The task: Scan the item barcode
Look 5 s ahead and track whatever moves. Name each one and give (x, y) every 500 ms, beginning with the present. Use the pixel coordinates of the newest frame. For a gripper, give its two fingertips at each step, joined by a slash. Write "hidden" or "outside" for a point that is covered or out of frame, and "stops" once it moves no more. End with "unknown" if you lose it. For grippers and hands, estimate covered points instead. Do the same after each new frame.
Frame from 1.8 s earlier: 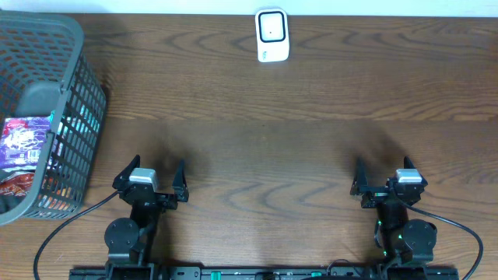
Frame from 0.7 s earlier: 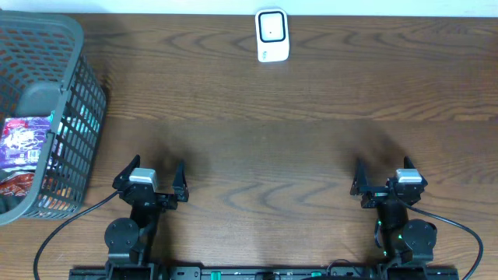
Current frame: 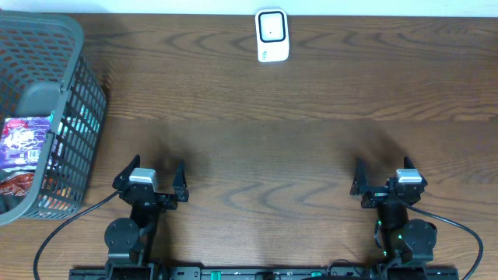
robot's left gripper: (141, 157)/(182, 161) (141, 157)/(182, 161) (143, 157)/(183, 161) (164, 152)/(196, 163) (112, 134)/(161, 148) outside/(57, 4) outside outside outside/(19, 93) (20, 142)/(47, 116) (30, 134)/(32, 133)

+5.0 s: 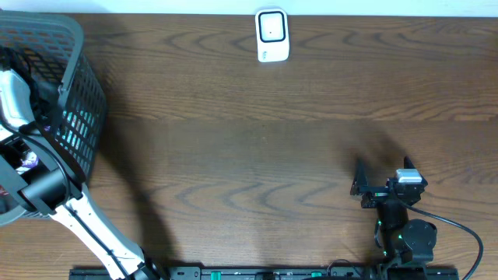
purple square packet: (33, 143) (15, 109) (29, 62) (140, 31) (194, 66) (247, 101) (281, 122) (284, 124) (287, 127) stops
robot's left gripper: (30, 134)/(32, 133) outside outside outside (236, 50)/(238, 50) (277, 98)/(279, 99) (275, 97)/(292, 101) (203, 36)/(224, 35) outside outside/(8, 102) (31, 132)/(52, 117)

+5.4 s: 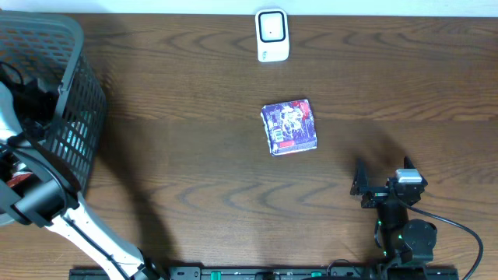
teal snack packet: (74, 130) (71, 133) (70, 134) (70, 134) (70, 134) (70, 134) (69, 135) (39, 101) (48, 62) (124, 33) (233, 98)
robot's left gripper: (57, 132)/(77, 120) (64, 140)/(83, 130) (71, 134)/(72, 133) outside/(2, 70) (17, 114)/(49, 92) (41, 132)/(69, 112) (59, 142)/(78, 128) (67, 126)/(70, 124) outside (130, 14)/(134, 12) (239, 96)/(242, 95)

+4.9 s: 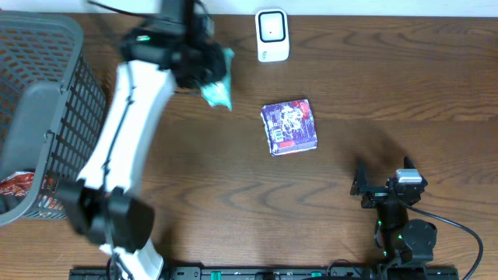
purple square packet: (289, 128) (289, 128) (289, 128) (288, 124) (286, 114) (288, 109) stops
teal snack packet: (218, 79) (253, 120) (280, 150) (284, 158) (279, 150) (277, 141) (268, 127) (255, 110) (247, 100) stops
robot's left gripper: (223, 77)/(227, 76) (266, 127)/(270, 127) (287, 147)/(290, 147) (291, 158)/(294, 159) (284, 142)/(287, 143) (283, 136)/(286, 137) (251, 82)/(255, 82) (240, 95)/(248, 95) (229, 85)/(254, 86) (124, 18)/(157, 14) outside

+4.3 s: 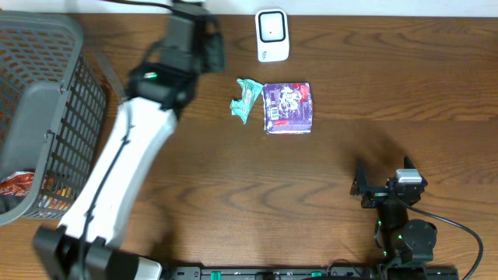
red candy bar: (26, 184) (26, 184) (26, 184) (26, 184) (25, 184) (24, 184) (18, 146) (25, 79) (130, 42) (202, 67) (214, 91)
robot's left gripper: (181, 38)/(212, 38) outside/(23, 34) outside (13, 181)/(27, 157) (25, 190)/(39, 168) (34, 183)/(35, 182) (38, 158)/(38, 157) outside (135, 22)/(136, 21) (211, 62)/(213, 62) (216, 92)/(217, 92)

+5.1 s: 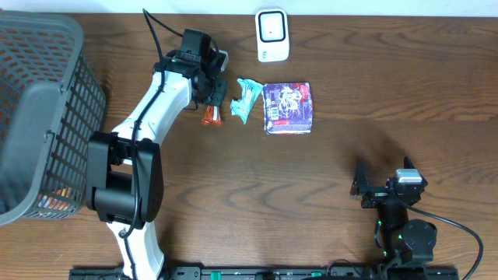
red candy bar: (214, 96) (220, 98) (225, 100) (230, 102) stops
small orange packet: (55, 200) (55, 200) (55, 200) (55, 200) (55, 200) (55, 200) (55, 200) hidden hidden hidden (3, 129)
robot's left gripper: (215, 94)/(216, 94) (219, 102)/(221, 102) (206, 93)/(222, 98) (120, 31)/(157, 34) outside outside/(4, 130) (27, 198)/(40, 160) (39, 206)/(50, 170) (51, 211)/(60, 179) (56, 195)/(56, 193) (14, 150)/(14, 146)

